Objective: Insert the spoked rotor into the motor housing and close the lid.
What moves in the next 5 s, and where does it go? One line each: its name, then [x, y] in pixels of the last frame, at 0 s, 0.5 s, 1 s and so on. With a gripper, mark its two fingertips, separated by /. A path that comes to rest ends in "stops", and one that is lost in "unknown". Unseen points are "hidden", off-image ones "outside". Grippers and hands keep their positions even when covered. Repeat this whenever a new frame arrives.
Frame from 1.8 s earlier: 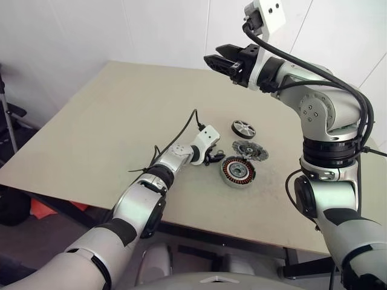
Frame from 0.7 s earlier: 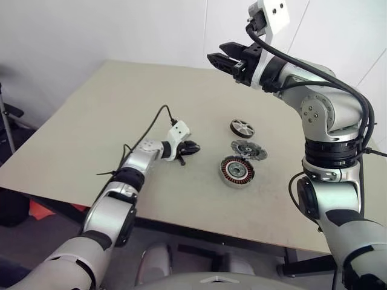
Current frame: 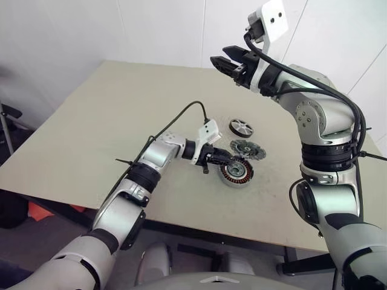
left gripper: [236, 161]/[234, 158] [241, 164]/[241, 161] [240, 166]/[238, 159] [239, 169]/[235, 158] [220, 154]/[214, 145] [200, 147]/[193, 139] [195, 144]/[187, 137] [192, 144]/[184, 138] [192, 145]/[183, 138] [191, 145]/[182, 139] [188, 145]/[179, 138]
right gripper: [210, 57]/[223, 48] [212, 57]/[225, 48] [212, 57]/[225, 48] [212, 57]/[225, 48] [234, 108]/[241, 101] [260, 172]/[261, 168] [241, 172]/[242, 169] [229, 168]/[230, 165] [231, 168]/[232, 166] [229, 168]/[230, 165] [227, 167]/[228, 165]

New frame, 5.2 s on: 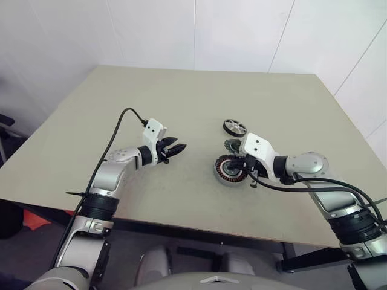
right gripper: [227, 167]/[229, 164] [227, 168]/[229, 166] [230, 163]/[231, 161] [229, 161]/[230, 159] [227, 168]/[228, 165] [226, 165]/[227, 163] [226, 163]/[227, 161] [227, 167]/[228, 165] [229, 159]/[230, 156] [229, 161]/[230, 159] [229, 166]/[230, 164]

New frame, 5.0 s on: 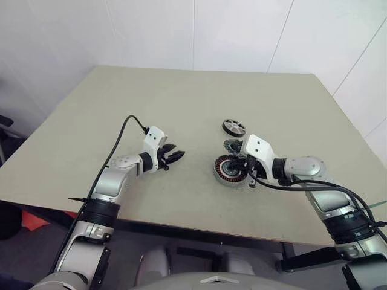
right gripper: [229, 167]/[230, 164] [230, 166]/[231, 164] [230, 163]/[231, 160] [230, 162]/[231, 160] [233, 167]/[235, 164] [235, 164]/[236, 162] [237, 172]/[238, 170] [235, 163]/[236, 161] [231, 173]/[232, 170] [231, 169]/[232, 166] [230, 165]/[231, 163]

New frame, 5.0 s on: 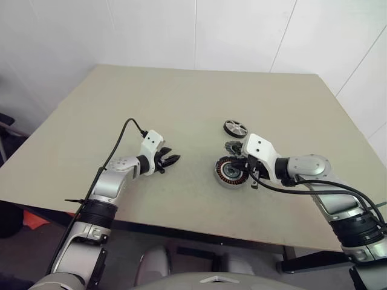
spoked rotor: [235, 129] [235, 129] [235, 129] [234, 128] [236, 127] [236, 126] [235, 126] [233, 126] [231, 121] [232, 107] [244, 111]
right gripper: [230, 165]/[231, 163] [229, 158]/[229, 156] [226, 150]/[227, 147] [238, 104]/[238, 102] [264, 87]/[265, 84] [257, 105]/[259, 102] [248, 119]/[250, 117] [237, 127]/[239, 124] [235, 124]/[236, 121] [238, 111]/[239, 109] [252, 115]/[253, 113]

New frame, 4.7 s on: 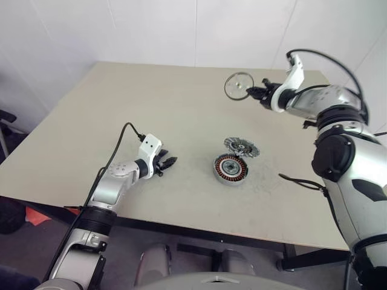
spoked rotor: [239, 86] [247, 128] [249, 163] [238, 168] stops
motor housing with copper coils: [230, 169] [234, 171] [238, 172] stops
gray motor lid: [242, 147] [246, 148] stops
left gripper: [177, 158]/[169, 151] [184, 160]/[175, 153] [189, 162]/[181, 155] [187, 162]/[179, 155] [185, 161]/[177, 154] stops
right gripper: [246, 91]/[247, 89] [257, 130]/[257, 128] [262, 163]/[262, 161] [248, 168]/[248, 166] [249, 169]/[249, 167] [251, 167]/[252, 165] [256, 163]/[256, 162] [255, 163]/[256, 161] [247, 168]/[248, 166] [238, 167]/[239, 165] [236, 158]/[237, 156]

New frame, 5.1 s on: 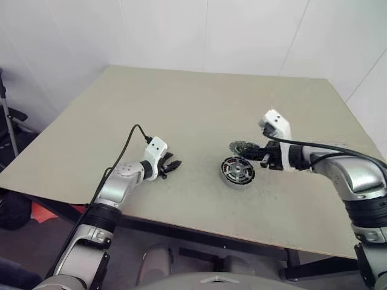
spoked rotor: [238, 170] [236, 170] [235, 170] [235, 170] [235, 170] [236, 171] [235, 171] [233, 170] [233, 168] [231, 159] [225, 159]
motor housing with copper coils: [238, 172] [235, 172] [235, 172] [234, 172] [234, 172] [235, 174] [235, 173] [233, 172] [232, 171] [229, 161] [222, 161]
gray motor lid: [247, 150] [245, 150] [244, 150] [243, 150] [243, 150] [244, 150] [243, 150] [242, 149] [242, 149] [252, 154] [249, 159]
right gripper: [238, 155]/[239, 152] [239, 172]/[239, 169] [238, 169]/[239, 167] [237, 167]/[238, 166] [248, 168]/[247, 161] [250, 182]/[246, 166] [247, 183]/[244, 166] [244, 181]/[242, 165] [241, 179]/[241, 163] [234, 171]/[234, 162] [218, 166]/[221, 159]

